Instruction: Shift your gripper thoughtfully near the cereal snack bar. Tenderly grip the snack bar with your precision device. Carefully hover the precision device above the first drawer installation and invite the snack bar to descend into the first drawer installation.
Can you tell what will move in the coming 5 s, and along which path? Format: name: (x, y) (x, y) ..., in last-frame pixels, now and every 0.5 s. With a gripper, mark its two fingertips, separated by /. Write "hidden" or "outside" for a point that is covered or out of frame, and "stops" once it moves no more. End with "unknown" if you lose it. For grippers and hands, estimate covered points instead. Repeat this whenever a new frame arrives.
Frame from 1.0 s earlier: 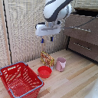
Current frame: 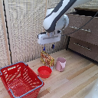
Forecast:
yellow cereal snack bar box: (47, 61) (47, 61) (47, 61) (47, 60) (48, 55) (50, 43) (52, 31) (53, 17) (54, 9) hidden hidden
gripper: (53, 48)/(45, 50) (52, 54)/(45, 55) (51, 58)/(44, 60) (50, 59)/(46, 60) (49, 55)/(47, 56) (51, 43)/(49, 43) (53, 31)/(51, 31) (53, 17)/(51, 17) (57, 2)/(55, 2) outside outside

